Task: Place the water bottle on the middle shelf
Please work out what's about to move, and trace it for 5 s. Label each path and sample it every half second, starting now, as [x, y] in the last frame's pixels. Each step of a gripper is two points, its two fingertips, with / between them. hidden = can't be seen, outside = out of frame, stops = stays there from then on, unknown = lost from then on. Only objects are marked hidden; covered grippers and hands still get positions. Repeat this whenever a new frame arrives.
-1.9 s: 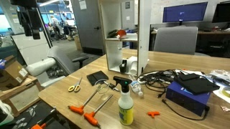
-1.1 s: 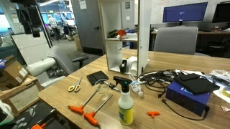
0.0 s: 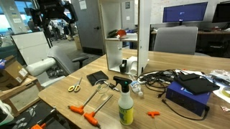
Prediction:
clear plastic water bottle: [135, 86] [135, 86] [135, 86] [135, 86] [135, 86] [135, 86] [135, 86] [135, 85] [133, 79] [132, 73] [125, 57]
gripper: [72, 35]/[51, 38] [100, 36]/[82, 41] [119, 53]/[104, 57] [130, 68]/[117, 71] [135, 79]/[123, 81] [138, 85]/[126, 86] [139, 87]/[127, 89] [140, 92]/[128, 93] [137, 93]/[132, 93] [133, 86]/[132, 86] [126, 66]/[124, 66]

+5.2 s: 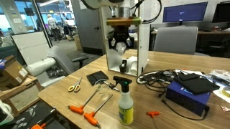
clear plastic water bottle: [121, 47] [113, 31] [111, 26] [115, 28] [124, 29] [128, 27] [128, 30] [129, 33] [131, 34] stops
gripper: [122, 56]/[120, 56] [115, 38]/[113, 38] [112, 30]/[111, 30] [118, 36]/[116, 36] [129, 35]/[127, 35] [132, 31]/[130, 31] [132, 35]/[130, 35] [135, 36]/[128, 35] [135, 34]/[127, 34] [134, 30]/[126, 31] [128, 28]/[120, 30]

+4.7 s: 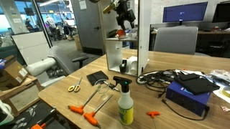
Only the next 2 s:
gripper: [133, 28]/[125, 31] [121, 25]/[113, 28] [102, 16]/[92, 19] [69, 12]/[55, 13] [53, 11]/[39, 12]

